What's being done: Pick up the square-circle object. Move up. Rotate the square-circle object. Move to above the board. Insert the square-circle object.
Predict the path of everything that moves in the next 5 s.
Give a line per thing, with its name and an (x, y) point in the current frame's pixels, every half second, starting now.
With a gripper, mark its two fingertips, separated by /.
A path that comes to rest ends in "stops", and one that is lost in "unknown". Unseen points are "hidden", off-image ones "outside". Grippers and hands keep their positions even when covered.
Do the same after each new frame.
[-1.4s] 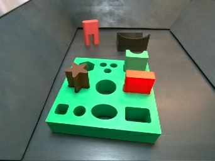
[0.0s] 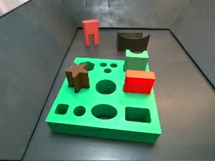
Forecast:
red two-legged square-circle peg: (91, 32) (91, 32) (91, 32) (91, 32) (91, 32) (91, 32) (91, 32) (92, 32) (91, 31) (91, 29) (91, 21)
gripper: (109, 7)/(88, 7) (107, 13)/(86, 13) (105, 17)/(85, 18) (105, 20)/(85, 21) (104, 22)/(84, 23) (103, 25)/(84, 26) (102, 28)/(83, 28) (97, 30)/(89, 30) (97, 29)/(88, 30) (96, 29)/(87, 29) (96, 19)/(87, 19)

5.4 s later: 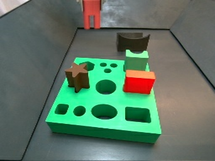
red two-legged square-circle peg: (92, 13) (93, 1) stops
gripper: (98, 10)/(88, 11) outside outside outside outside outside outside outside outside outside outside

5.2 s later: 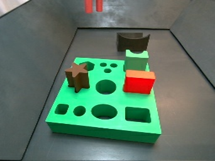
red two-legged square-circle peg: (93, 0) (93, 2) (93, 6) (94, 18) (94, 30) (94, 34) (94, 36) stops
gripper: outside outside outside (90, 16)/(100, 16) (91, 27)/(100, 27) (91, 34)/(100, 34) (86, 30)/(107, 30) (84, 17)/(106, 17) (84, 18)/(105, 15) (86, 19)/(103, 14) (89, 20)/(101, 14)

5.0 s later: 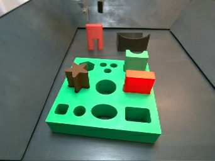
red two-legged square-circle peg: (94, 36) (94, 36) (94, 36) (94, 36) (94, 36) (94, 36) (94, 36) (94, 36) (94, 36) (91, 29) (87, 15)
gripper: (89, 20)/(101, 14) (92, 20)/(97, 13) (96, 20)/(94, 13) (100, 20)/(90, 14) (103, 19)/(87, 14) (105, 18)/(85, 15) (106, 17)/(84, 17) (105, 26)/(84, 26) (101, 36)/(89, 36) (96, 29)/(87, 29) (93, 16)/(83, 17)

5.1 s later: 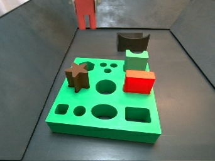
red two-legged square-circle peg: (86, 11) (82, 0) (84, 0) hidden hidden (75, 0) (67, 20) (58, 50) (52, 74) (51, 86) (55, 90)
gripper: (92, 13)/(82, 13) outside outside outside outside outside (84, 22)/(60, 21) (72, 58)/(50, 58) (66, 76)/(45, 75) (65, 88)/(45, 87) (69, 92)/(50, 91)

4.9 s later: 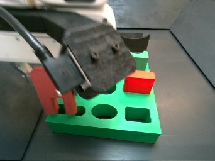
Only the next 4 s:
red two-legged square-circle peg: (55, 89) (58, 91) (63, 91) (65, 89) (66, 88) (64, 90) (63, 91) (61, 93) (50, 97)
green board with shaped holes: (105, 99) (105, 99) (105, 99) (105, 99) (105, 99) (105, 99) (105, 99) (102, 99) (93, 101)
red rectangular block: (139, 82) (139, 82) (139, 82) (139, 82) (139, 82) (139, 82) (139, 82) (136, 82) (128, 83)
green arch peg: (136, 62) (136, 62) (136, 62) hidden hidden hidden (136, 62) (134, 62) (128, 63)
gripper: (69, 91)/(49, 90) (72, 93)/(53, 92) (77, 92)/(58, 91) (81, 90)/(62, 89) (80, 90)/(61, 89) (77, 91)/(58, 89) (76, 93)/(57, 91) (77, 96)/(59, 94) (66, 104)/(49, 102)

